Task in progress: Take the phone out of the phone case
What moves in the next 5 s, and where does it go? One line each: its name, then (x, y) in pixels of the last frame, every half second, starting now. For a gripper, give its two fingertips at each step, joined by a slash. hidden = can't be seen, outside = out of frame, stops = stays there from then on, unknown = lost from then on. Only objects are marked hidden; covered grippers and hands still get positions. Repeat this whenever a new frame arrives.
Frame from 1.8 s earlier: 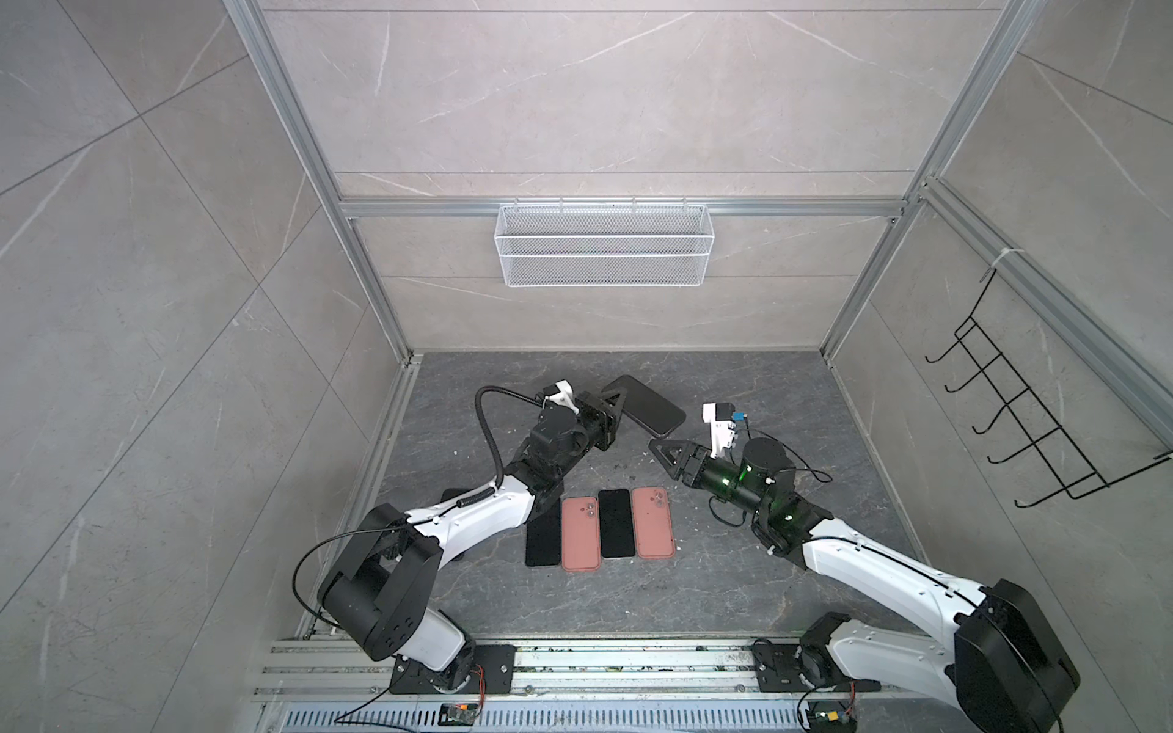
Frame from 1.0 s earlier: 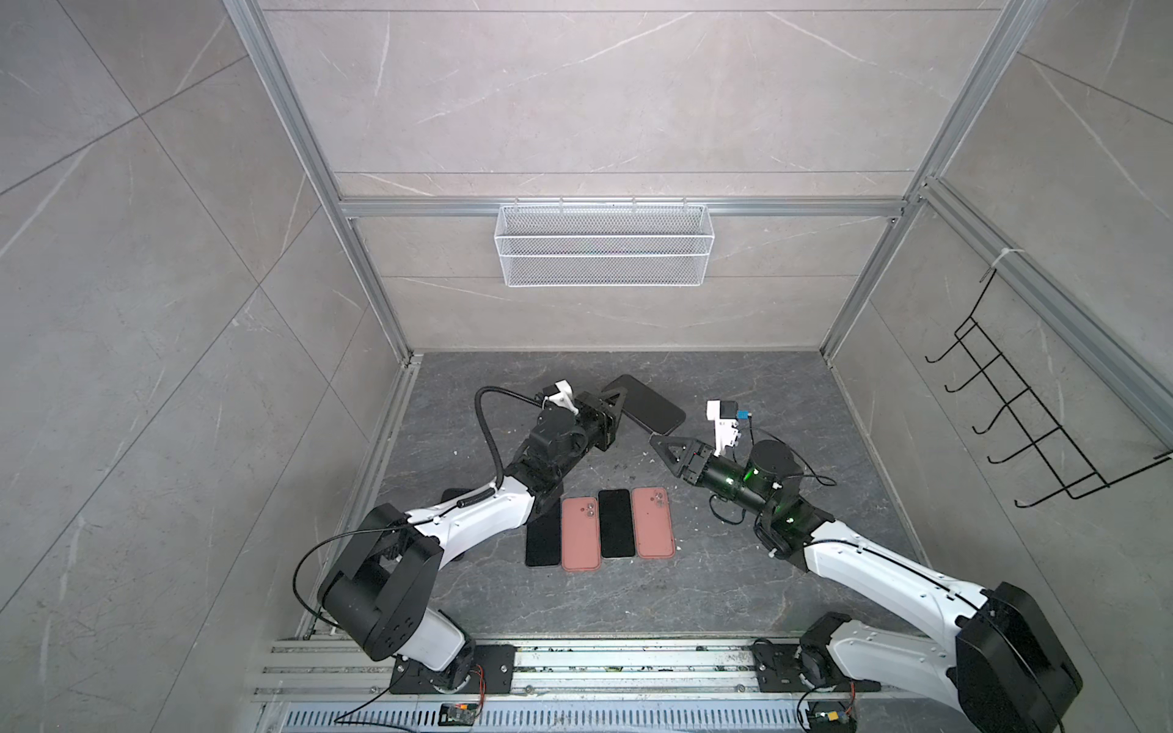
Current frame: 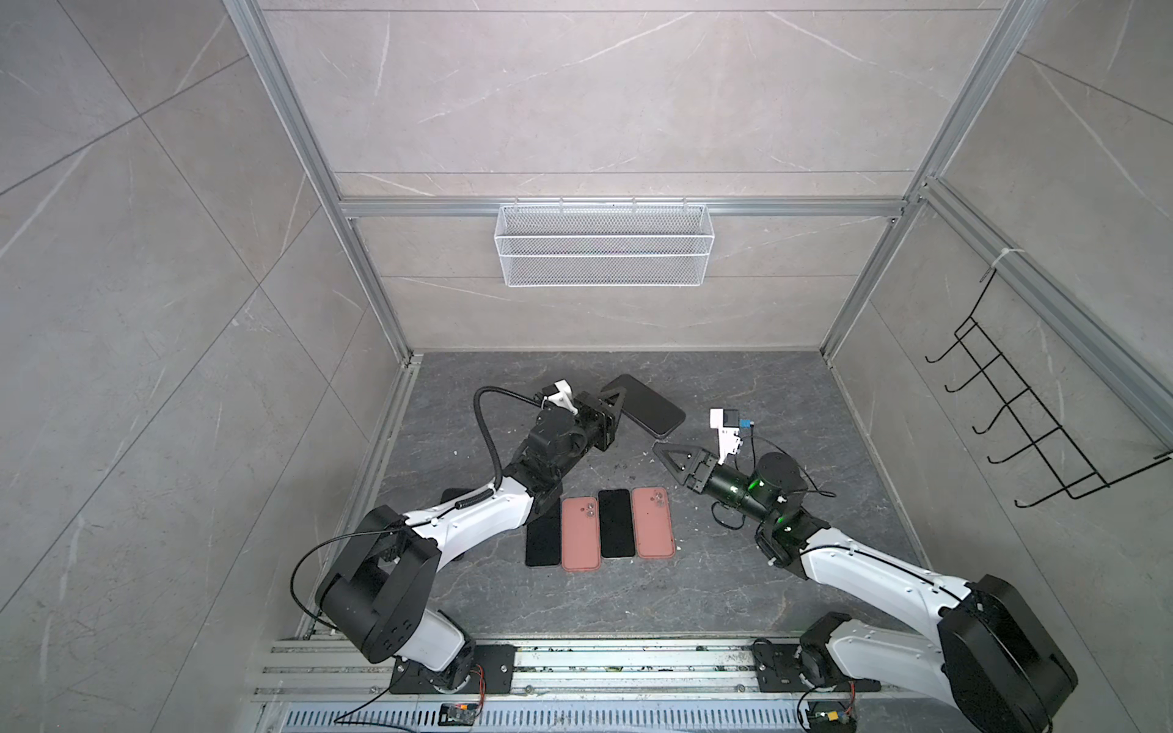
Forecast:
black phone: (643, 407) (643, 405) (643, 408) (649, 405) (649, 398) (637, 393) (637, 395) (640, 389) (639, 363) (633, 313) (644, 316)
black phone case: (643, 407) (643, 405) (643, 408) (649, 405) (649, 398) (637, 393) (637, 395) (640, 389) (639, 363) (633, 313) (644, 316)
robot's left gripper: (623, 393)/(624, 390) (624, 393)/(624, 390) (623, 397)/(624, 394) (628, 392)/(628, 389) (627, 379)/(628, 376) (623, 368)/(623, 365) (632, 372)/(631, 370) (632, 369)/(631, 367) (630, 340)/(629, 338) (620, 290)/(618, 288) (631, 293)/(629, 290)
robot's right gripper: (654, 446)/(661, 449) (653, 434)/(655, 435) (652, 436)/(652, 437) (658, 441)/(660, 441) (676, 451)/(694, 451) (684, 432)/(692, 432) (671, 418)/(671, 420) (665, 416)/(664, 417) (667, 381)/(665, 383) (670, 322)/(666, 324) (694, 335)/(682, 349)

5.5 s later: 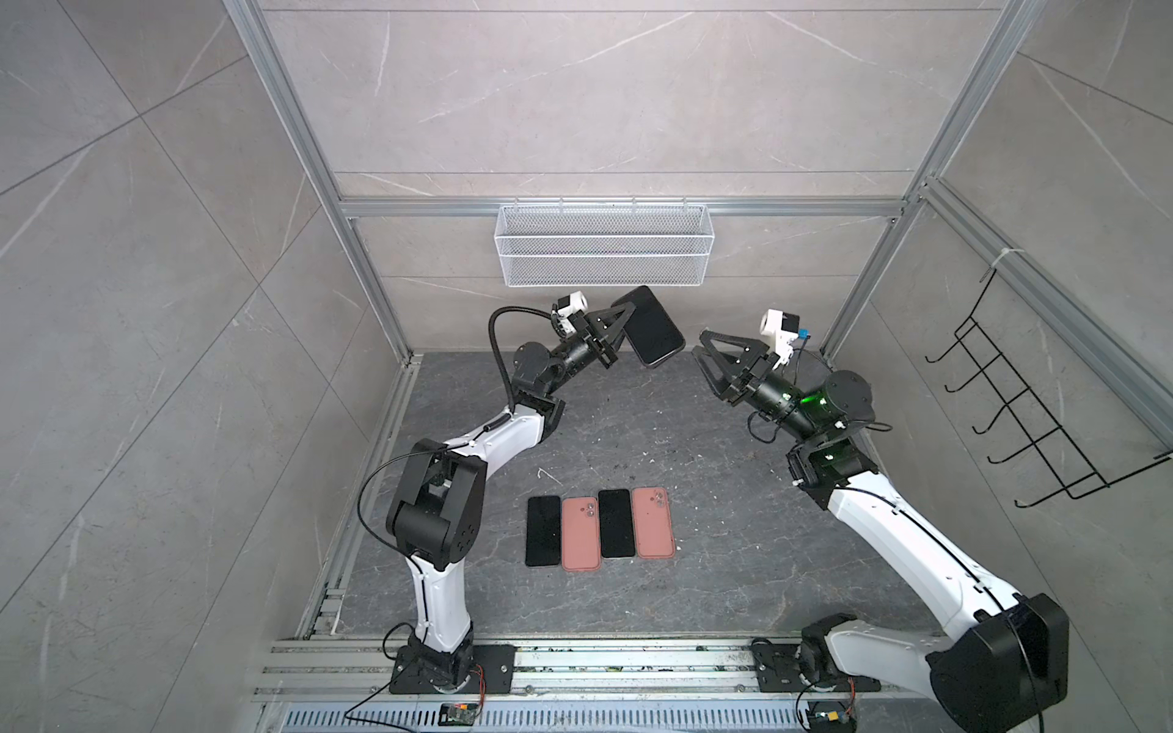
black phone: (647, 324) (652, 328) (653, 328) (651, 323) (666, 312) (671, 315) (661, 335) stops
black phone case: (647, 324) (652, 328) (653, 328) (651, 323) (666, 312) (671, 315) (661, 335) stops
robot's right gripper: (702, 335)/(694, 348) (692, 343)/(688, 354) (686, 345)/(684, 351) (686, 338)/(684, 341) (707, 317)/(703, 319) (722, 327)/(710, 337) (714, 356)/(710, 369) (696, 364)/(694, 377) (692, 366)/(690, 378) stops

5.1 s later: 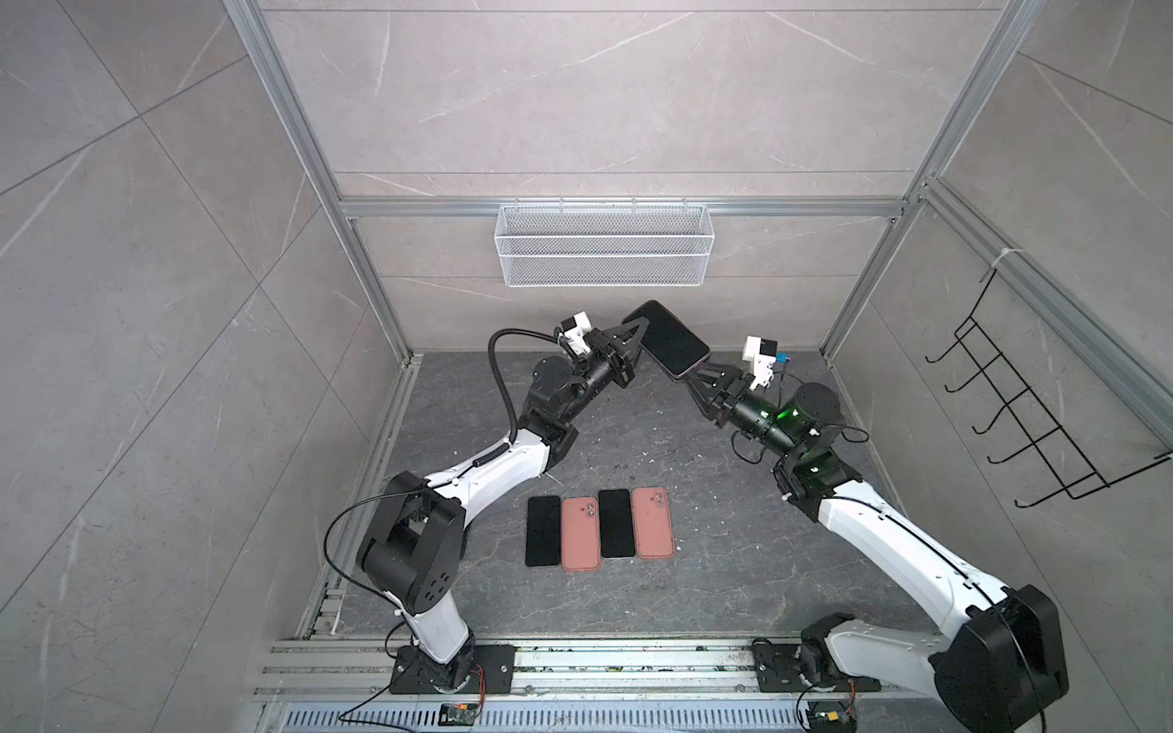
black phone: (667, 339) (689, 373) (697, 420) (704, 480) (706, 506) (706, 506) (706, 506) (706, 506) hidden hidden hidden
black phone case: (667, 339) (689, 373) (697, 420) (704, 480) (706, 506) (706, 506) (706, 506) (706, 506) hidden hidden hidden
robot's left gripper: (651, 326)/(650, 323) (668, 346)/(668, 343) (670, 403)/(671, 389) (655, 436)/(670, 416) (681, 462)/(711, 479) (683, 504)/(707, 530) (685, 499)/(705, 521) (702, 508)/(711, 520) (716, 504)/(721, 512) (715, 497)/(718, 501) (712, 499)/(715, 502)
robot's right gripper: (683, 363)/(682, 372) (684, 375)/(683, 380) (699, 428)/(699, 430) (709, 490)/(710, 492) (707, 510)/(708, 513) (706, 508)/(708, 511) (706, 510)/(707, 513) (707, 512)/(708, 515) (708, 511)/(708, 514) (714, 530)/(715, 533) (723, 538)/(725, 541)

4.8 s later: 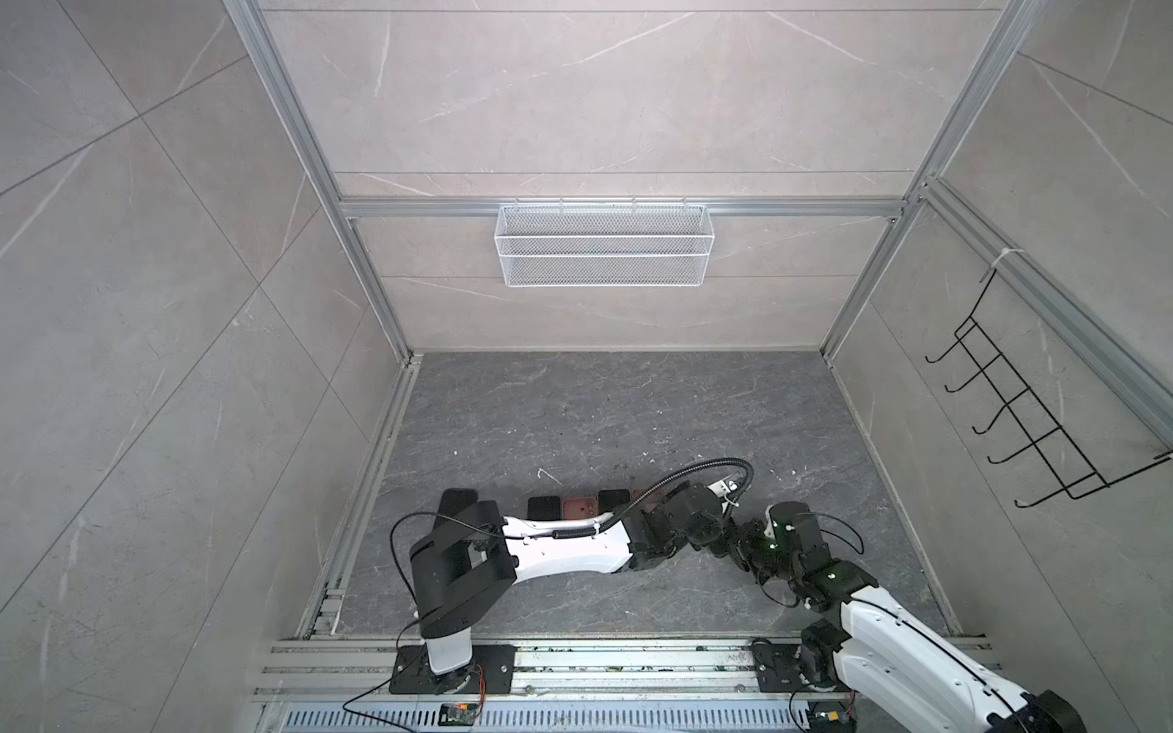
black phone: hidden hidden hidden (698, 517) (696, 516) (694, 516) (691, 515) (691, 515) (690, 515) (687, 514) (674, 513)
black phone case: hidden hidden hidden (739, 509) (736, 511) (733, 514) (730, 517) (730, 520) (730, 522) (725, 520) (711, 518)
robot's left gripper: (714, 497)/(717, 501) (712, 499)/(714, 502) (711, 503)/(713, 507) (715, 521)/(716, 525) (712, 529)/(712, 533) (696, 541)/(697, 551) (693, 523)/(701, 556) (656, 476)/(689, 514) (573, 471)/(619, 489) (518, 489)/(567, 493) (498, 491)/(548, 489)
robot's right gripper: (720, 536)/(721, 539) (726, 540)/(728, 543) (747, 520)/(750, 524) (744, 520)/(747, 525) (744, 520)/(748, 526) (741, 526)/(748, 538) (734, 523)/(747, 547) (748, 514)/(772, 542) (720, 523)/(735, 533) (717, 521)/(724, 525) (695, 515)/(701, 519)

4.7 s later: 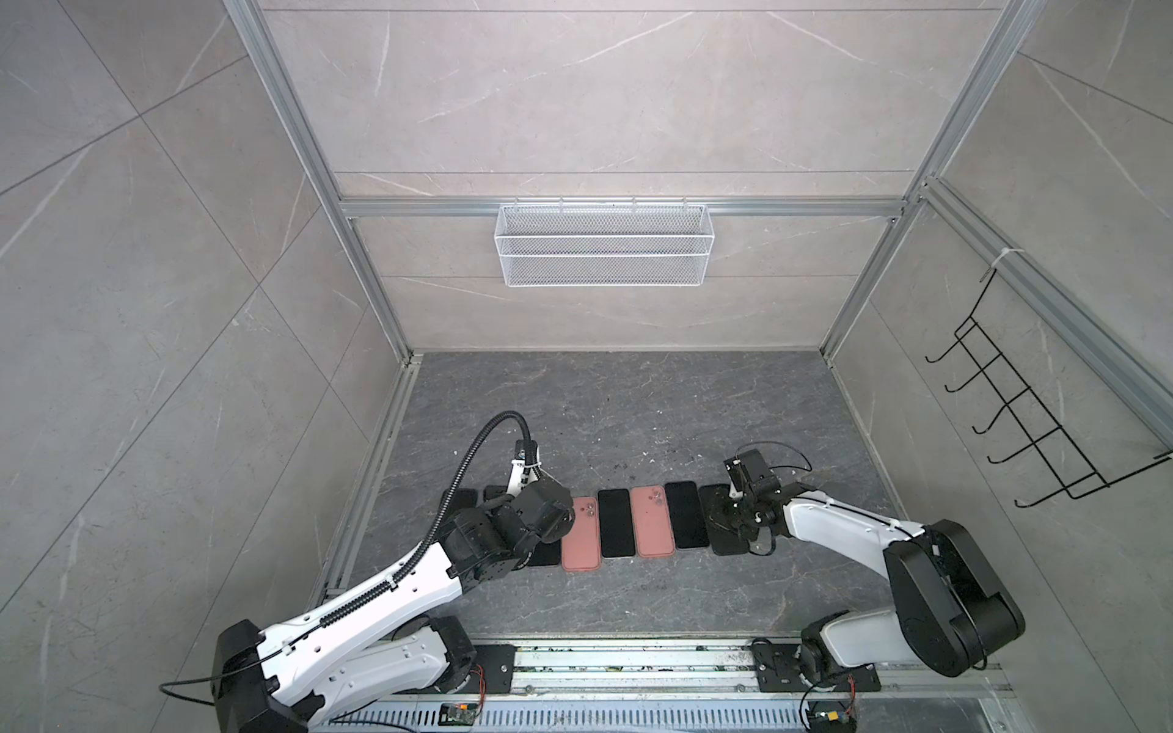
black phone: (686, 513) (663, 513) stops
black phone case: (722, 519) (702, 517) stops
black phone in dark case: (451, 522) (451, 522) (451, 522) (451, 522) hidden hidden hidden (451, 489) stops
black phone: (543, 530) (520, 533) stops
pink phone case: (579, 533) (559, 535) stops
black phone: (616, 522) (594, 522) stops
pink phone case: (651, 522) (629, 520) stops
robot's left gripper: (508, 491)/(558, 492) (485, 495)/(535, 488) (448, 520)/(493, 500) (432, 551)/(472, 516) (443, 576)/(481, 539) (457, 552)/(491, 516) (462, 517)/(494, 485) (432, 505)/(475, 479) (428, 516)/(470, 492) (431, 512)/(472, 492) (435, 498)/(466, 484)
robot's right gripper: (707, 518)/(714, 521) (685, 516)/(691, 520) (679, 506)/(712, 523) (673, 495)/(710, 510) (661, 487)/(696, 501) (662, 485)/(696, 499) (665, 487)/(699, 501) (663, 488)/(697, 502) (655, 483)/(688, 496) (649, 481)/(681, 494) (646, 481)/(678, 493)

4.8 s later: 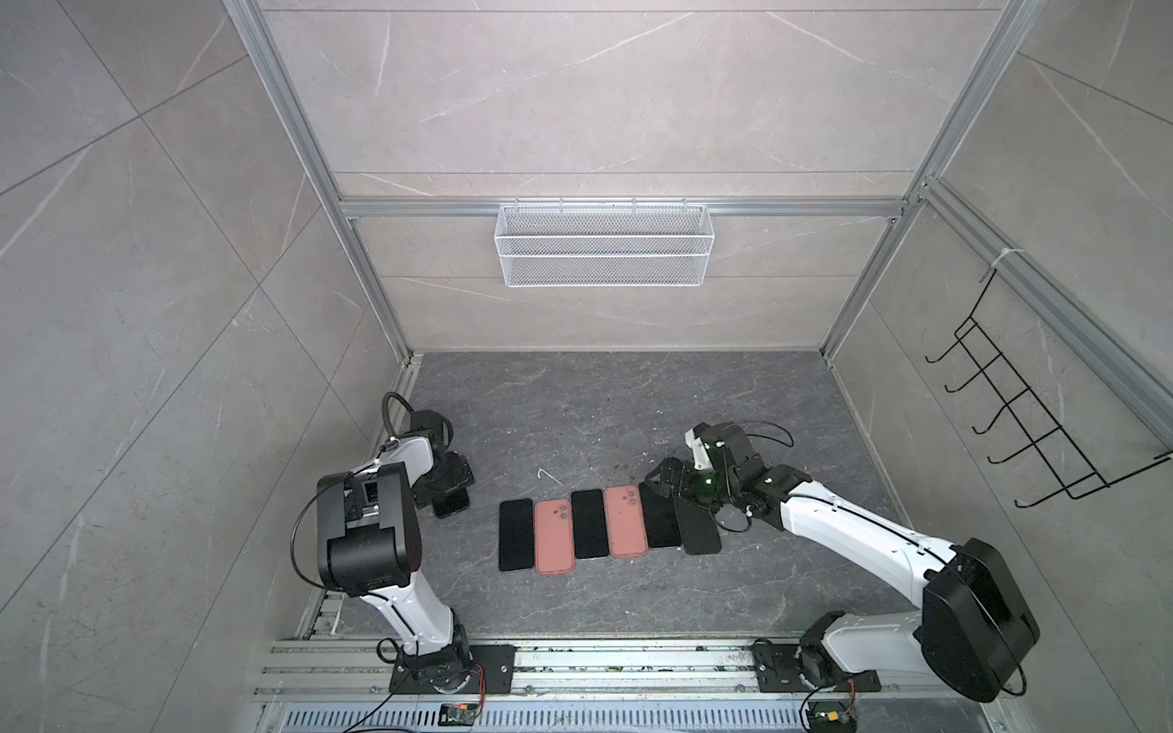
black phone in dark case: (445, 486) (456, 478) (473, 470) (500, 457) (527, 451) (554, 451) (581, 451) (645, 401) (642, 399) (640, 401) (633, 382)
robot's left gripper: (433, 501)/(466, 485) (441, 494)/(470, 478) (467, 491)/(490, 471) (487, 474)/(503, 450) (536, 464)/(551, 441) (556, 467)/(572, 445) (576, 466)/(592, 447) (585, 427)/(599, 413) (625, 394)/(627, 393) (635, 394)/(635, 393) (632, 373)/(632, 372)
robot's right gripper: (646, 480)/(678, 492) (645, 482)/(677, 494) (610, 487)/(640, 494) (552, 491)/(578, 491) (541, 487)/(565, 484) (558, 471)/(574, 470) (583, 470)/(587, 470) (648, 426)/(651, 427) (648, 425)/(650, 426) (646, 428)/(648, 428) (664, 426)/(673, 430)

